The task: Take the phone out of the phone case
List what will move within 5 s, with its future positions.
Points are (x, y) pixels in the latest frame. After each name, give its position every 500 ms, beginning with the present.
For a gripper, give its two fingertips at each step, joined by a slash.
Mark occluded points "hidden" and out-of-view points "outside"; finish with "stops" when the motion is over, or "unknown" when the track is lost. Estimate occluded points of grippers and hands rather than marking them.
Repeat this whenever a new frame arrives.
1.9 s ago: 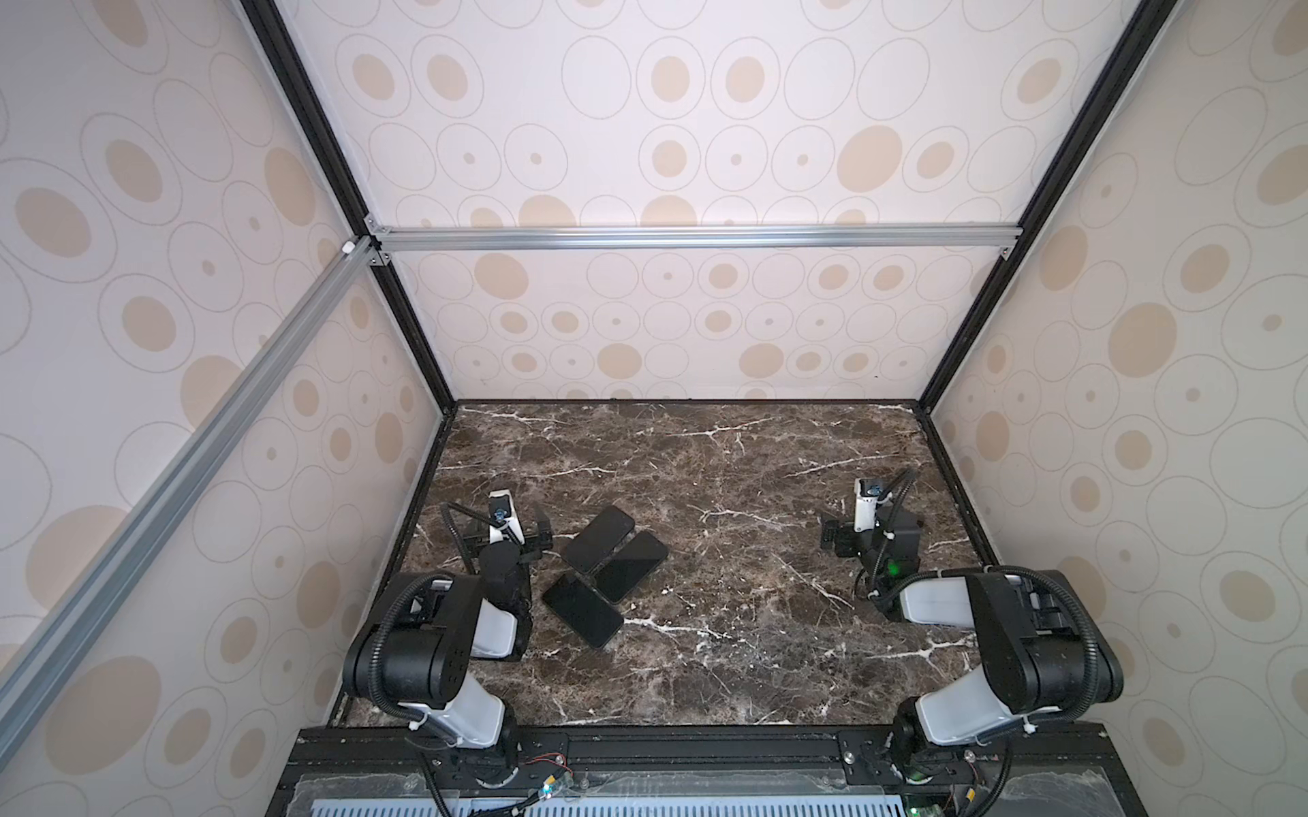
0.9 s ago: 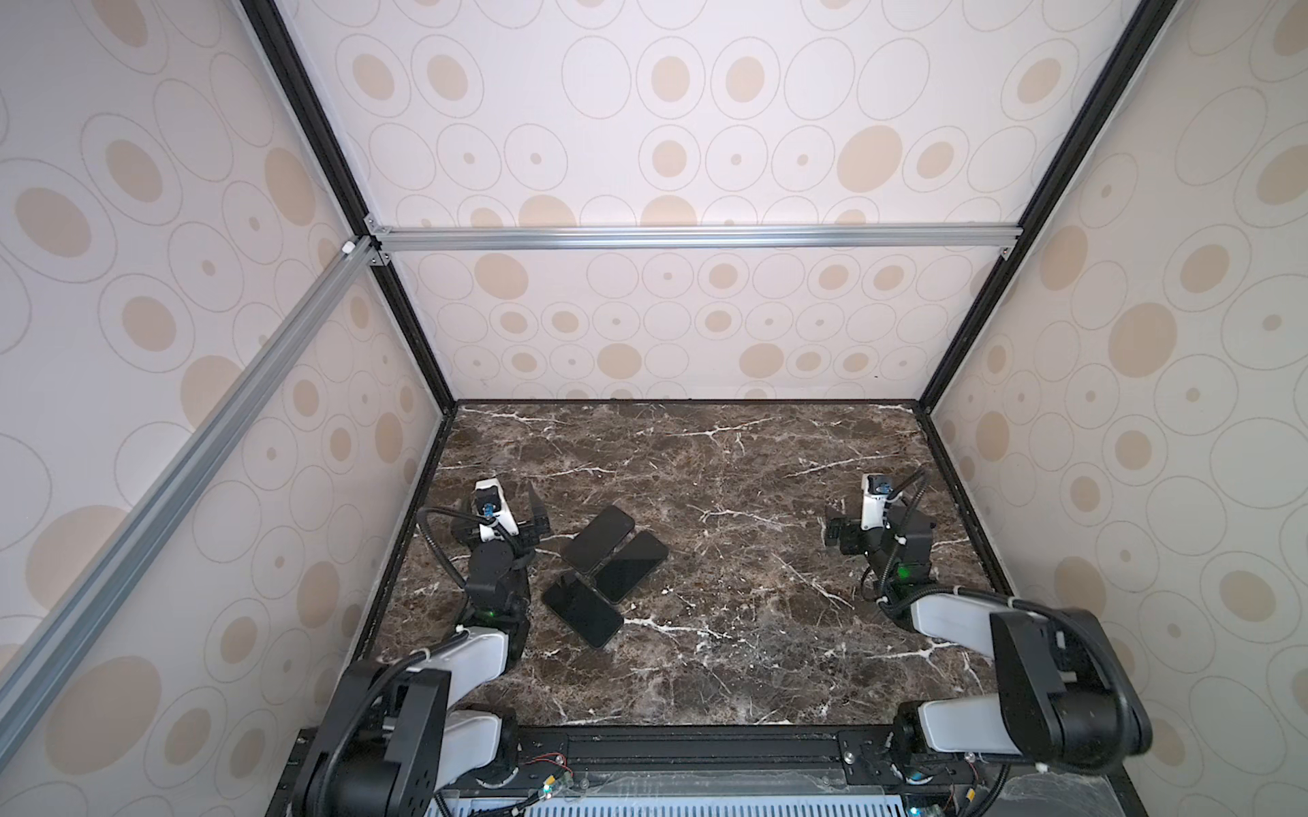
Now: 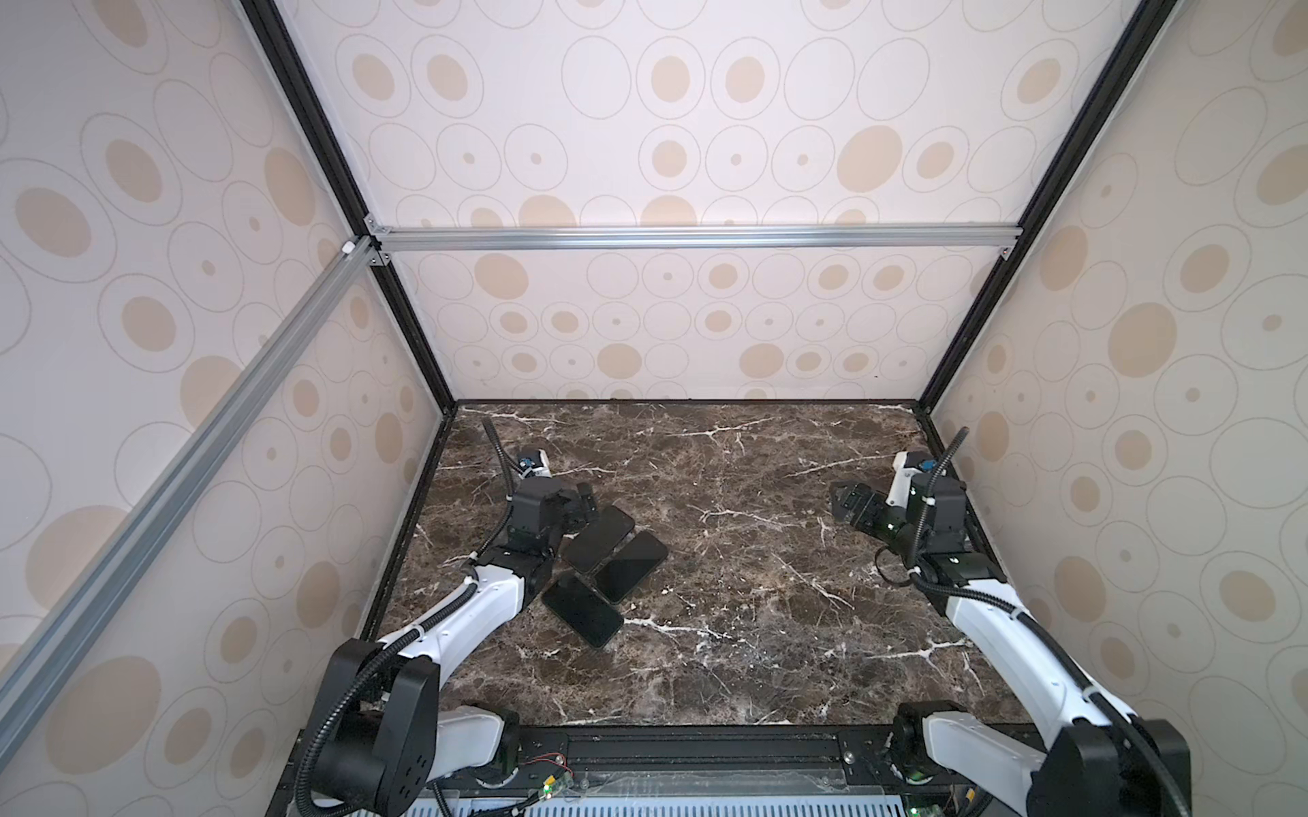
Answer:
black smartphone in dark case: (632, 566) (632, 566) (632, 566) (632, 566) (631, 566) (631, 567) (630, 568) (634, 571) (655, 576) (676, 581) (685, 581)
robot's left gripper: (540, 497)/(586, 482) (543, 509)/(588, 493) (519, 522)/(563, 501) (508, 520)/(551, 497) (506, 520)/(550, 497) (510, 521)/(553, 498) (513, 523)/(556, 500) (511, 522)/(554, 499) (506, 523)/(548, 498) (511, 519)/(552, 495) (543, 511)/(585, 494)
robot's right gripper: (837, 486)/(879, 505) (702, 508)/(745, 516) (628, 529)/(676, 532) (624, 529)/(672, 528) (622, 535)/(669, 532) (623, 547)/(670, 542) (622, 549)/(669, 544) (617, 559)/(664, 550) (629, 578)/(675, 565) (665, 599)/(712, 585) (673, 610)/(717, 603)

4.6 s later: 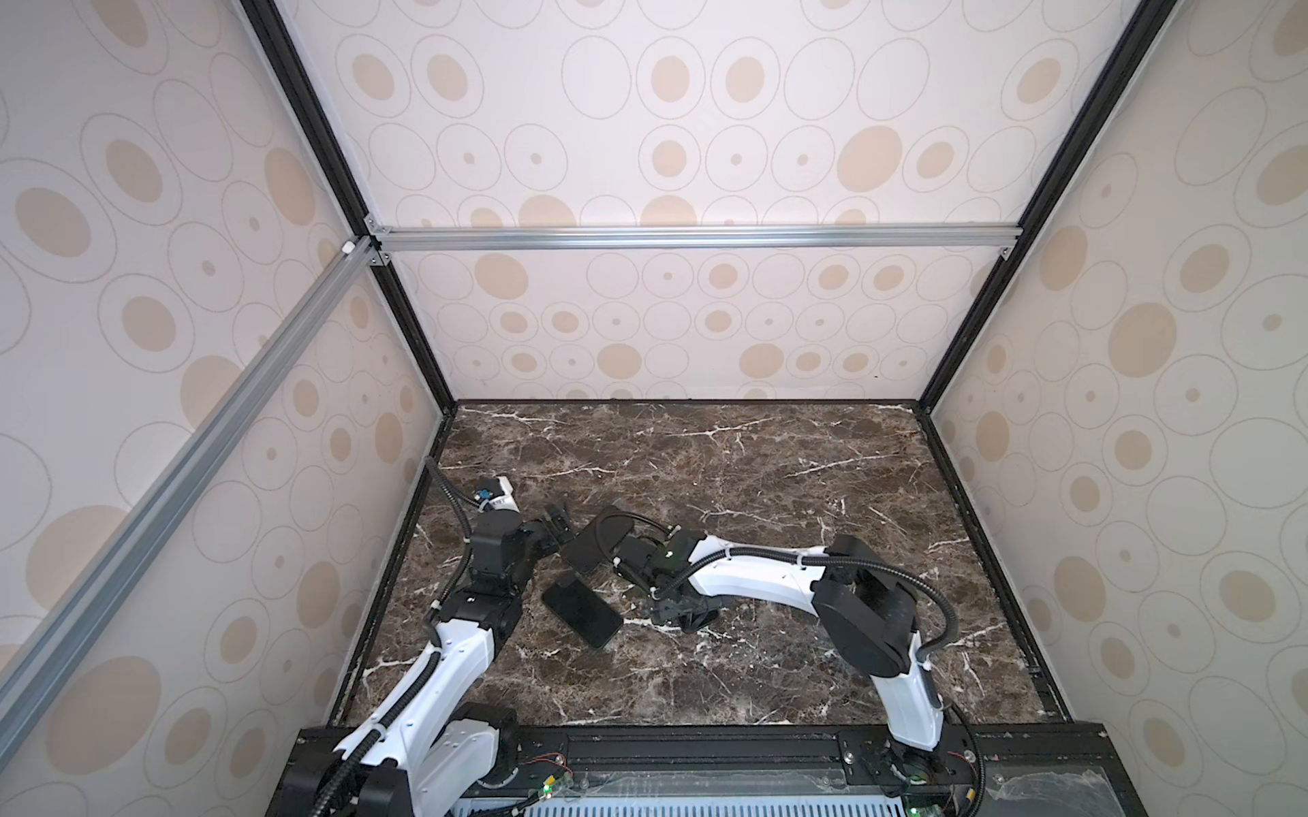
black smartphone in dark case: (681, 582) (686, 580) (691, 579) (694, 576) (695, 574) (696, 572) (698, 563) (703, 509) (704, 445) (704, 430) (711, 455)
robot's left gripper: (522, 521)/(564, 499) (544, 510)/(586, 492) (571, 515)/(611, 499) (638, 527)/(673, 515) (670, 563)/(689, 553) (686, 576)/(697, 570) (693, 571)/(696, 569) (699, 498)/(702, 497) (707, 448)/(709, 448) (692, 438)/(694, 439) (703, 460)/(704, 463)
robot's right gripper: (670, 605)/(718, 592) (674, 611)/(715, 603) (677, 611)/(715, 602) (691, 594)/(725, 595) (686, 590)/(717, 592) (686, 589)/(718, 592) (686, 588)/(718, 590) (722, 524)/(752, 525) (760, 462)/(799, 467) (767, 437)/(803, 434) (744, 422)/(760, 408)

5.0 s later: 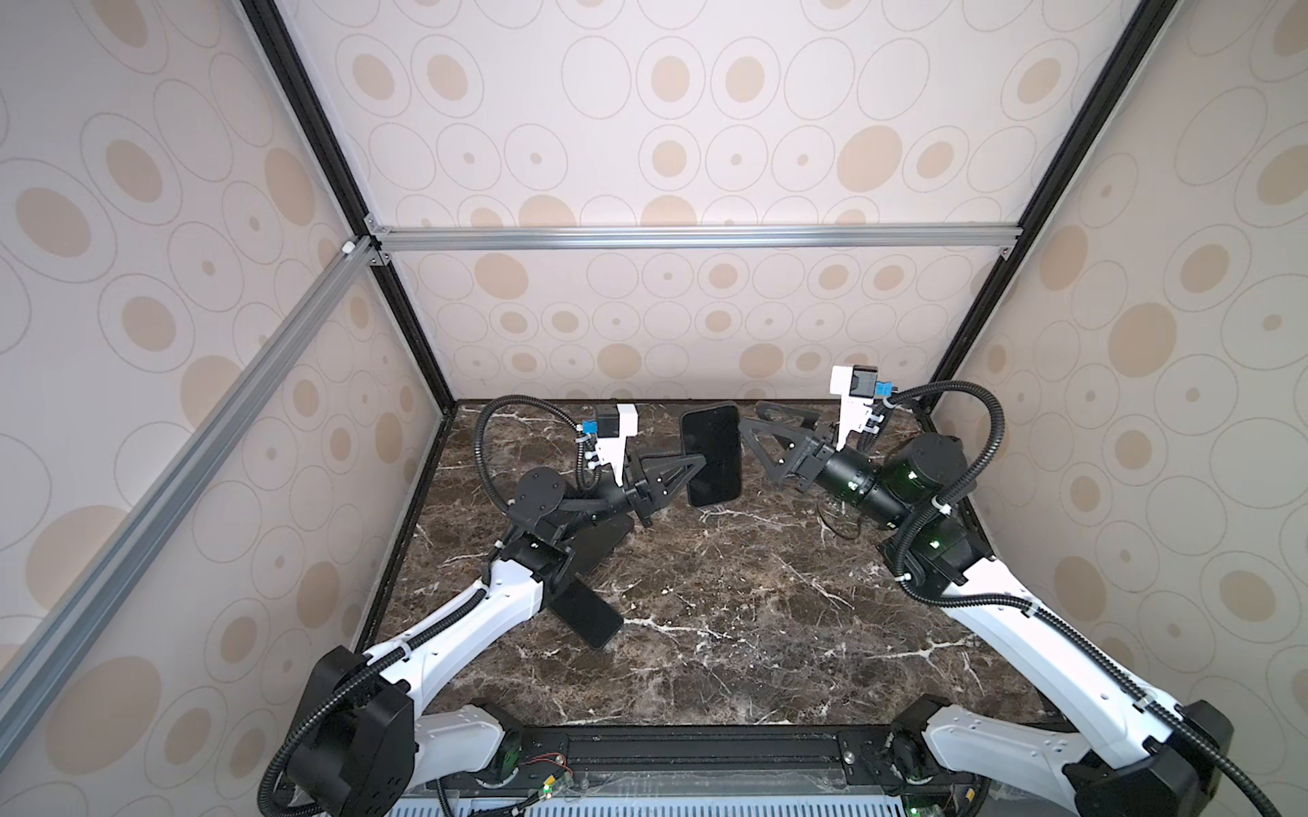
black smartphone in dark case: (711, 455) (715, 468) (717, 469) (718, 471) stops
robot's left gripper: (703, 460)/(704, 463) (707, 474)/(707, 478) (707, 475)/(708, 478) (708, 476)/(709, 479) (709, 478)/(710, 481) (707, 486)/(707, 490) stops
robot's right gripper: (744, 422)/(760, 408) (739, 402)/(737, 390) (730, 406)/(726, 397) (726, 404)/(723, 400) (726, 403)/(725, 401) (726, 417)/(724, 416) (729, 421)/(727, 420) (730, 420)/(727, 420) (728, 418)/(725, 418) stops

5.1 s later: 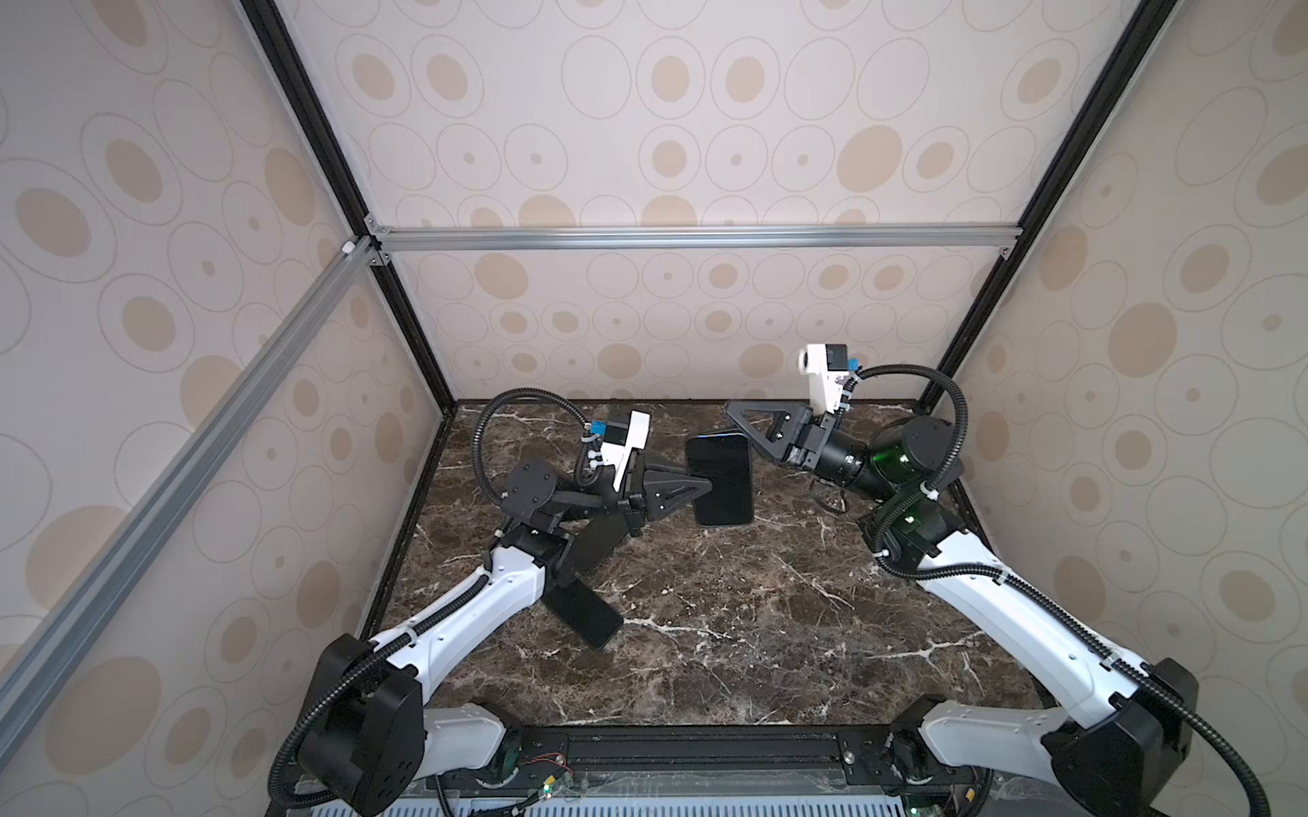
black smartphone in dark case: (719, 480) (719, 480) (726, 486) (728, 494) (707, 443) (695, 419) (691, 415) (694, 423) (708, 441) (716, 460) (717, 467)
robot's left gripper: (713, 491)/(713, 495) (713, 491)/(713, 495) (716, 496)/(715, 500) (715, 501)/(714, 506) (695, 446)/(697, 449) (685, 431)/(685, 434) (683, 428)/(683, 431) (684, 426)/(685, 430) (693, 431)/(693, 458) (696, 445)/(697, 463) (697, 466)/(697, 471)
robot's right gripper: (724, 410)/(722, 411) (725, 409)/(724, 410) (726, 406)/(725, 406) (730, 424)/(732, 424) (771, 446)/(781, 431) (733, 455)/(737, 437) (720, 455)/(719, 449) (719, 455)/(719, 452) (748, 477)/(747, 472) (757, 496)/(757, 491) (761, 499)/(761, 490)

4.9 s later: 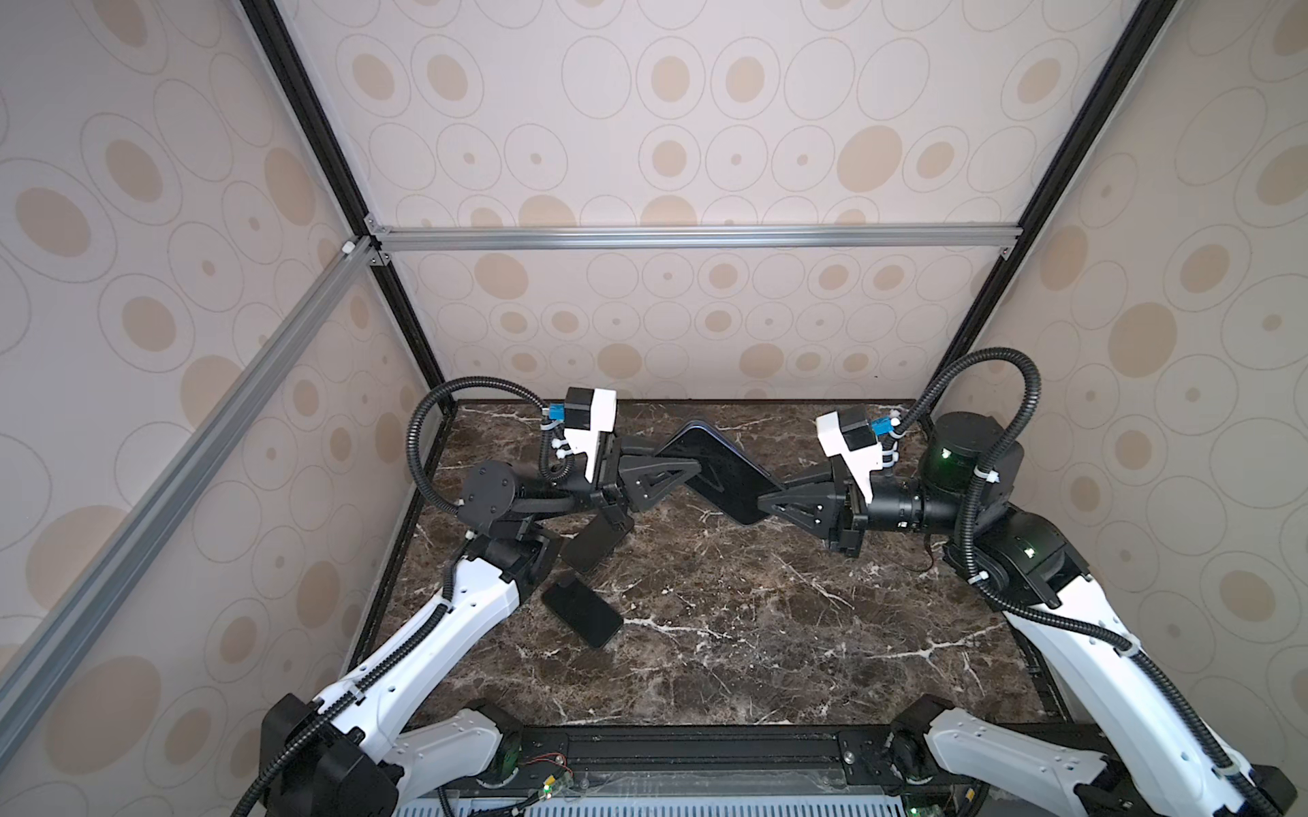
black smartphone in dark case: (719, 472) (706, 447) (693, 426) (690, 424) (686, 420) (688, 421) (691, 423) (692, 423) (691, 420) (693, 409) (697, 402)
robot's left gripper: (697, 465)/(697, 471) (682, 443)/(682, 448) (668, 425)/(668, 428) (660, 424)/(661, 426) (660, 424)/(660, 426) (663, 424)/(662, 425) (666, 425)/(665, 427) (667, 426)/(667, 427) (667, 424)/(666, 425) (670, 415)/(669, 417) (673, 411)/(672, 415)
robot's right gripper: (761, 498)/(761, 493) (767, 451)/(772, 428) (767, 399)/(771, 393) (760, 391)/(758, 390) (749, 390)/(745, 390) (746, 386)/(741, 386) (744, 378)/(741, 378) (741, 378)/(739, 378) (742, 374)/(740, 374) (746, 362)/(743, 362) (755, 358)/(751, 358)

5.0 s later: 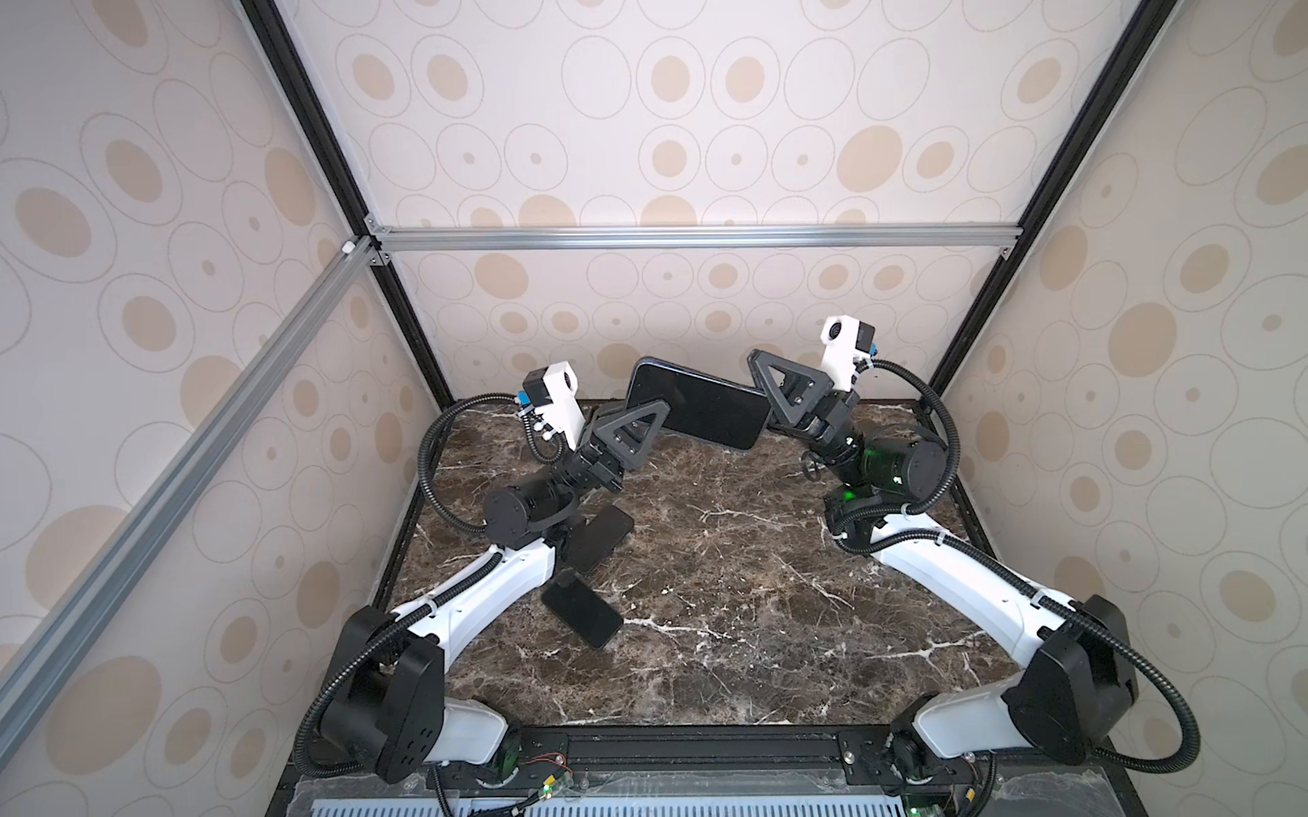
robot's left gripper: (673, 411)/(672, 415) (676, 411)/(675, 415) (681, 402)/(680, 406) (684, 408)/(683, 412) (681, 406)/(680, 411) (697, 435)/(696, 440) (672, 411)/(671, 415) (675, 418)/(674, 422) stops
robot's right gripper: (755, 358)/(751, 358) (761, 360)/(757, 360) (765, 358)/(761, 357) (765, 373)/(763, 373) (750, 369)/(749, 370) (730, 384)/(730, 384) (800, 398)/(800, 394) (791, 443)/(793, 430) (782, 438)/(785, 429) stops

